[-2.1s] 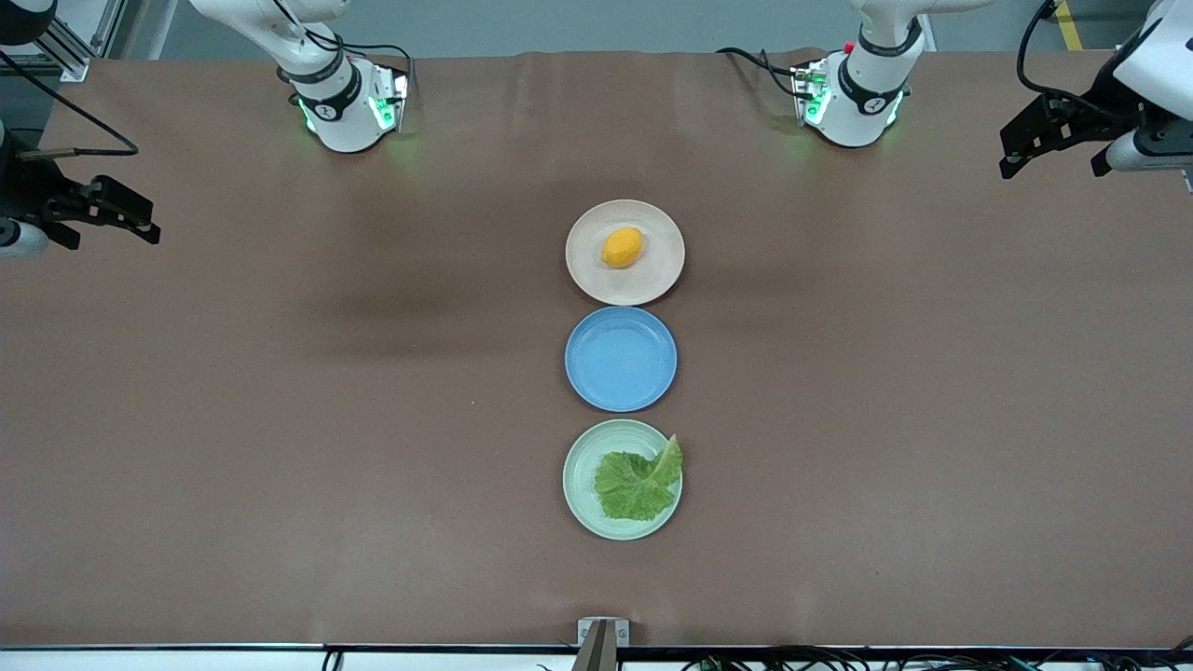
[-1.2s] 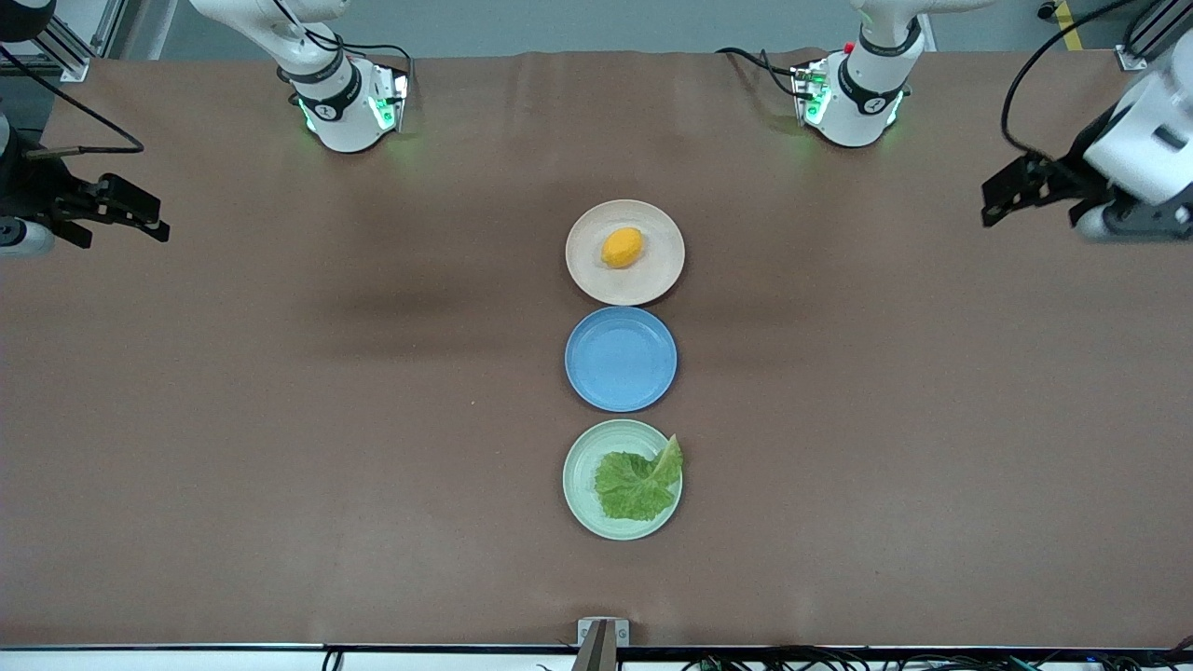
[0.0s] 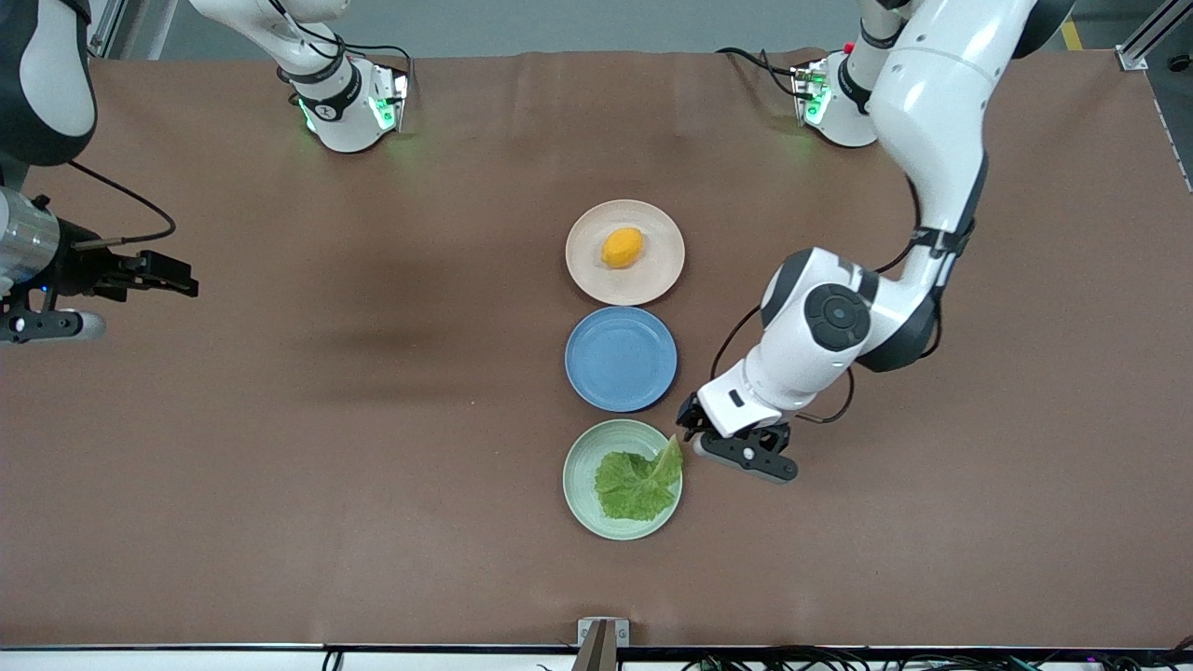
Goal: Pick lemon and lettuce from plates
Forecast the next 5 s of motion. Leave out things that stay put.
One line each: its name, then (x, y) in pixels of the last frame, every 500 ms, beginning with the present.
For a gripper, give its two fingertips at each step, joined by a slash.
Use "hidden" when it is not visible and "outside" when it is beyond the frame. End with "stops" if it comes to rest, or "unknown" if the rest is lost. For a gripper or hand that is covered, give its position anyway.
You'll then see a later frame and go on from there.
yellow lemon: (623, 246) (623, 246) (623, 246) (623, 246) (623, 246) (623, 246) (623, 248) (585, 272) (458, 321) (341, 361) (308, 377)
green lettuce leaf: (639, 481) (639, 481) (639, 481) (639, 481) (639, 481) (639, 481) (636, 490) (683, 516) (802, 471) (865, 412) (884, 383)
robot's left gripper: (689, 437)/(741, 456) (648, 461)/(686, 478) (644, 465)/(671, 477) (641, 466)/(667, 479) (645, 468)/(666, 480) (649, 470)/(663, 478) (653, 479)/(655, 480) (685, 498)/(687, 499) (823, 442)/(825, 442) (891, 382)/(893, 382) (896, 346)/(898, 346)
robot's right gripper: (128, 294)/(194, 289) (233, 278)/(291, 295) (429, 244)/(479, 273) (563, 241)/(603, 271) (591, 233)/(626, 264) (604, 231)/(637, 261) (606, 235)/(633, 260) (583, 255)/(606, 275) (448, 314)/(479, 328) (316, 366)/(349, 371) (295, 379)/(326, 380)

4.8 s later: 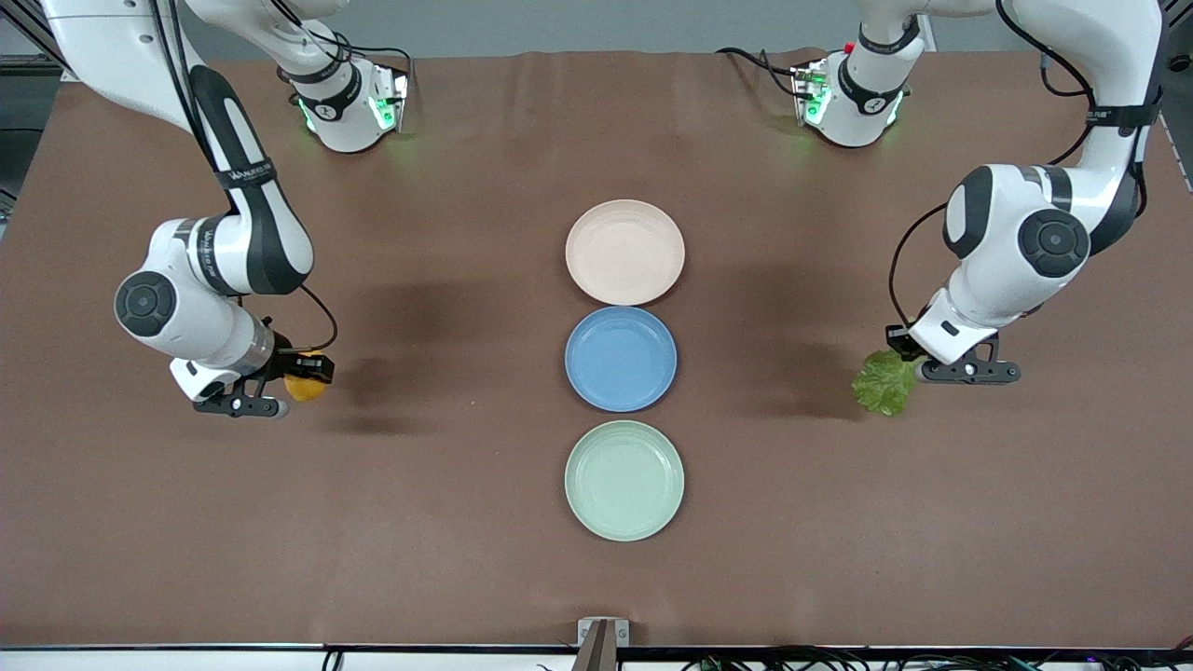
yellow lemon: (306, 376) (314, 378) (322, 373) (326, 369) (334, 360) stops
robot's left gripper: (904, 356)/(906, 356) (893, 348)/(895, 349) (895, 370)/(900, 370) (881, 382)/(921, 384) (949, 380)/(1015, 381) (1032, 340)/(1113, 338) (1068, 233)/(1159, 232) (1061, 183)/(1151, 182) (1049, 175)/(1139, 174) (1061, 173)/(1151, 171) (1064, 173)/(1154, 171)
robot's right gripper: (295, 376)/(326, 378) (303, 384)/(334, 385) (312, 372)/(342, 373) (315, 370)/(344, 370) (321, 360)/(350, 360) (322, 357)/(352, 356) (317, 362)/(353, 362) (301, 365)/(349, 363) (204, 341)/(261, 341) (113, 316)/(181, 319) (92, 317)/(163, 320)

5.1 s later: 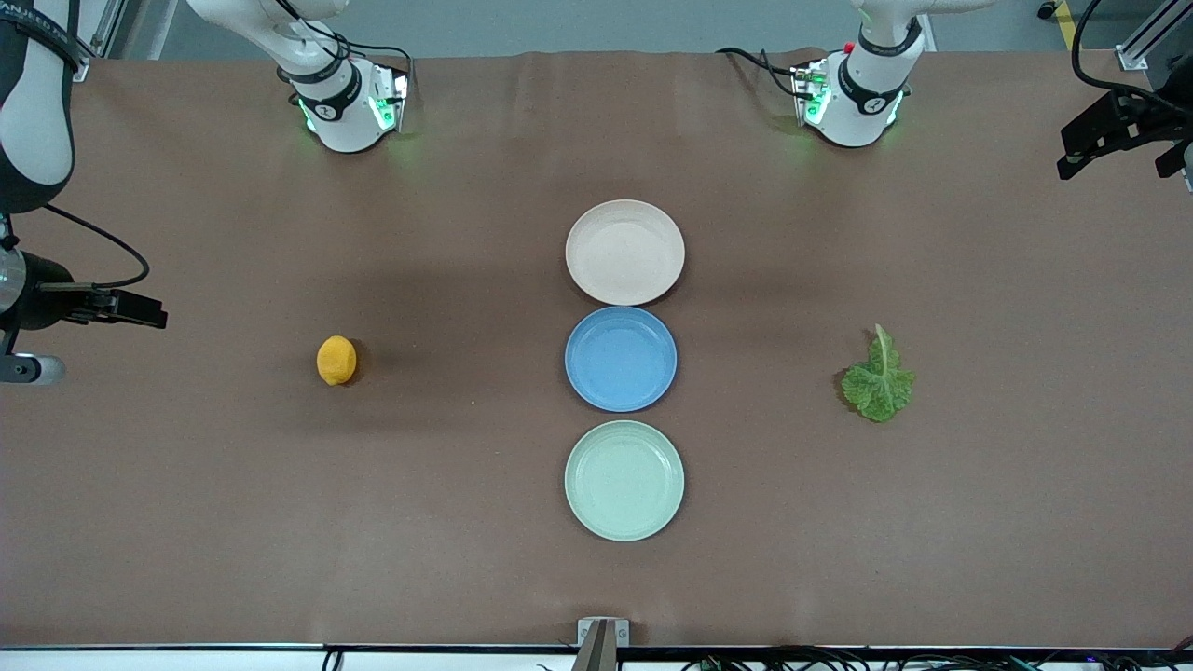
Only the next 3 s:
robot's left gripper: (1063, 173)/(1154, 171) (1062, 173)/(1153, 171) (1063, 173)/(1154, 171) (1062, 173)/(1153, 171) (1061, 172)/(1152, 171) (1045, 182)/(1133, 181) (1034, 189)/(1119, 190)
robot's right gripper: (90, 317)/(161, 320) (49, 316)/(123, 308) (51, 295)/(124, 297) (46, 283)/(118, 288) (57, 262)/(128, 265) (59, 246)/(131, 249) (55, 237)/(129, 238)

